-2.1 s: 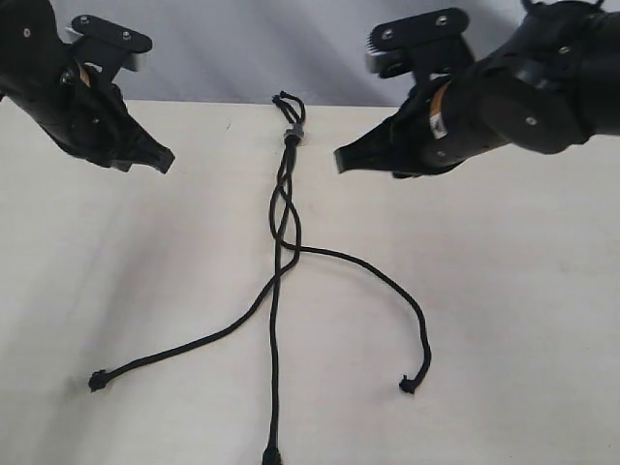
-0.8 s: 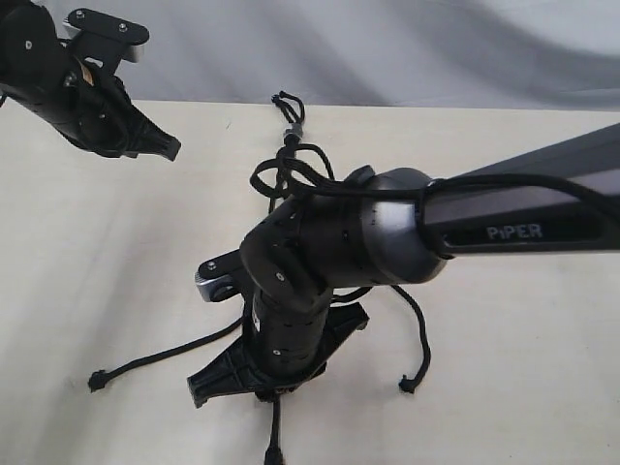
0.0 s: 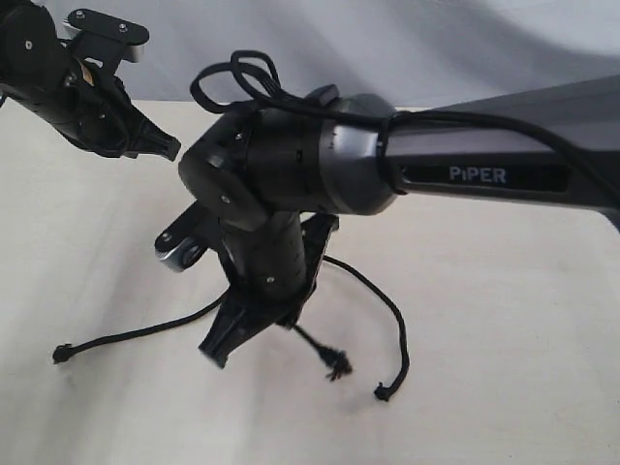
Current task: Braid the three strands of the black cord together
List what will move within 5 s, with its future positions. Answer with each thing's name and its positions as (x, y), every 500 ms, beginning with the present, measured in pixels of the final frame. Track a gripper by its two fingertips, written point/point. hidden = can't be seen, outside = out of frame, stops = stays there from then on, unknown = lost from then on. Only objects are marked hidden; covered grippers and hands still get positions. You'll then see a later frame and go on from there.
black three-strand cord: (271, 265) (276, 262) (249, 276) (249, 277) (258, 275) (258, 275) (258, 275) (257, 275) (253, 270) (250, 262) (256, 262)
robot's left gripper: (139, 150)/(139, 151) (139, 150)/(139, 151) (139, 150)/(139, 151) (139, 150)/(139, 151) (139, 150)/(140, 151) (180, 187)/(180, 187) (303, 320)/(305, 322) (280, 358)/(312, 385) (266, 360)/(267, 362) (216, 284)/(217, 285) (238, 337)/(239, 338)
robot's right gripper: (282, 324)/(284, 322) (367, 252)/(369, 251) (300, 333)/(301, 331) (269, 306)/(270, 305) (351, 301)/(362, 288) (360, 116)/(420, 77) (440, 139)/(501, 111) (440, 133)/(503, 107) (440, 133)/(503, 107) (440, 133)/(503, 107) (436, 131)/(497, 105)

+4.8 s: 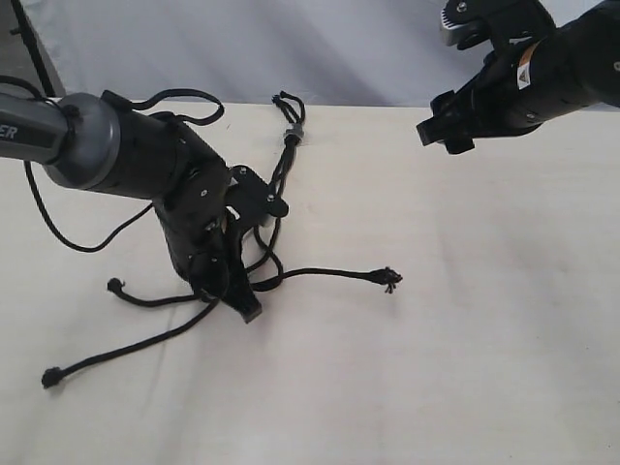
black three-strand cord: (248, 258) (267, 269) (278, 273) (280, 273) (280, 273) (280, 273) (277, 259) (273, 240) (263, 246) (263, 244) (253, 243)
robot's left gripper: (221, 298)/(222, 300) (260, 363)/(261, 364) (252, 350)/(281, 382) (223, 165)/(224, 165) (120, 126)/(120, 126) (120, 125)/(120, 125) (119, 125)/(120, 125) (118, 127)/(119, 128) (118, 127)/(119, 127) (118, 127)/(119, 127) (113, 133)/(113, 133)
robot's right gripper: (437, 133)/(499, 107) (435, 131)/(497, 105) (435, 131)/(497, 105) (425, 139)/(487, 116) (277, 281)/(331, 238) (264, 401)/(310, 348) (318, 271)/(318, 269) (321, 245)/(321, 243) (299, 256)/(298, 255) (320, 258)/(319, 256) (227, 246)/(226, 244)

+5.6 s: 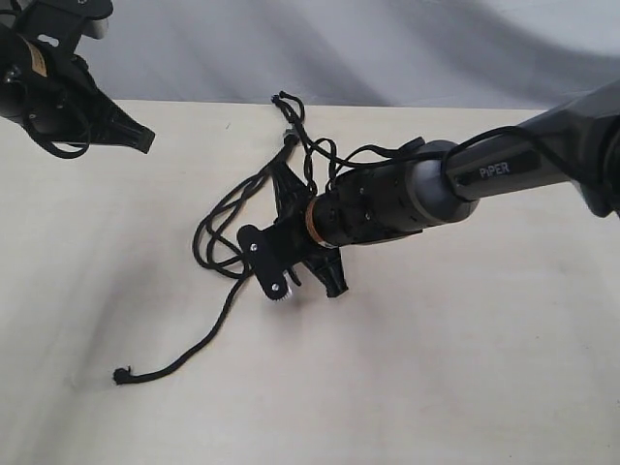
black three-strand cord: (240, 242) (236, 240) (233, 242) (232, 244) (266, 267) (252, 260) (252, 260) (247, 252) (233, 251) (230, 249) (224, 253)
robot's right gripper: (278, 242)/(277, 240) (276, 235)/(276, 233) (269, 240)/(270, 238) (259, 273)/(260, 272) (305, 349)/(306, 348) (294, 307)/(294, 305) (274, 319)/(274, 317) (257, 294)/(257, 292) (263, 303)/(262, 301) (257, 268)/(256, 267) (257, 275)/(257, 273)

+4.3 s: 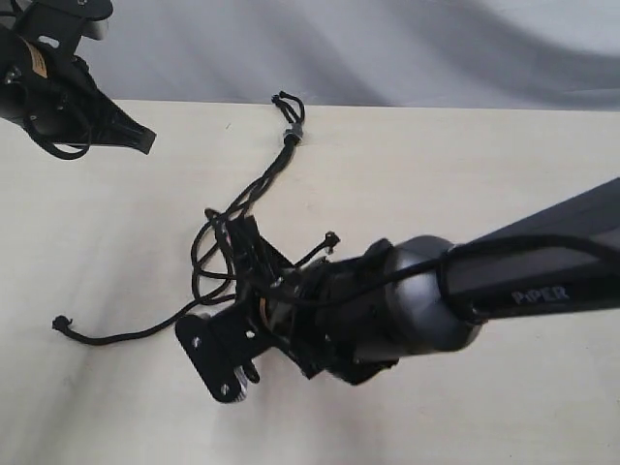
black three-strand cord: (230, 250) (231, 248) (213, 260) (240, 268) (254, 271) stops
robot's left gripper: (113, 135)/(113, 136) (113, 136)/(113, 136) (113, 136)/(113, 136) (113, 136)/(113, 136) (113, 136)/(114, 136) (113, 136)/(114, 136) (115, 137)/(116, 137) (100, 83)/(100, 83) outside outside outside
robot's right gripper: (256, 289)/(255, 287) (264, 265)/(264, 264) (212, 323)/(212, 321) (229, 348)/(229, 346) (254, 371)/(254, 369) (289, 333)/(290, 330) (341, 138)/(411, 89) (504, 37)/(505, 36) (527, 27)/(528, 27) stops

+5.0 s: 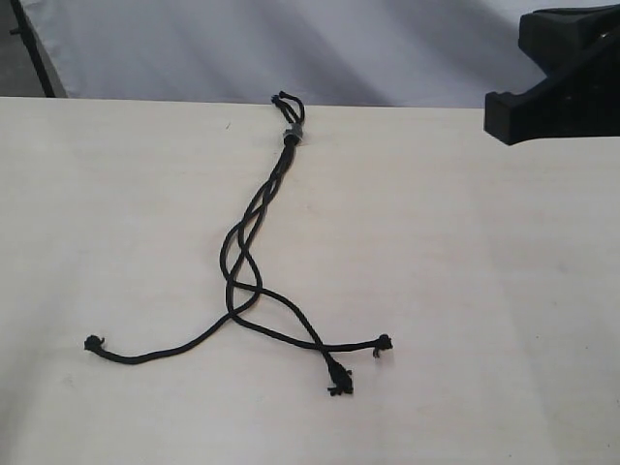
robot's right gripper: (525, 28)/(527, 27) (525, 28)/(526, 27) (510, 50)/(511, 50) (461, 265)/(462, 265) (616, 230)/(617, 230) outside outside outside stops

